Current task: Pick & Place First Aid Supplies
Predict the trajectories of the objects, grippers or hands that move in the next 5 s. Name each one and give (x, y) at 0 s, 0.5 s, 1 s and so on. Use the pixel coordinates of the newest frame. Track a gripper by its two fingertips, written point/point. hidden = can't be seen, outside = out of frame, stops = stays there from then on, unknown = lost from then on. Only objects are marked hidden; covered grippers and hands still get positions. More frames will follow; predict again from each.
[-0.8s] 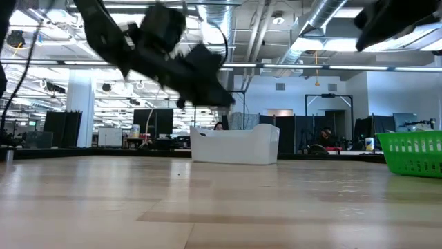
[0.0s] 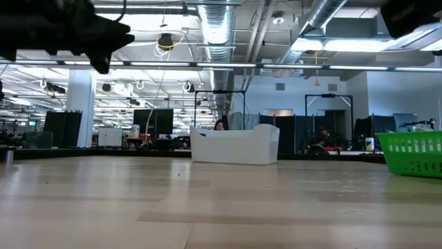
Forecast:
robot's left gripper: (138, 37)/(135, 30) (142, 68)/(140, 62) (144, 92)/(144, 88) (144, 96)/(144, 92) (144, 95)/(144, 91) (144, 94)/(144, 90) (144, 94)/(144, 90) (144, 94)/(144, 90) (144, 94)/(144, 90) (144, 93)/(144, 89) (140, 53)/(138, 47)
robot's right gripper: outside outside (383, 50)/(376, 54) (366, 64)/(361, 67) stops

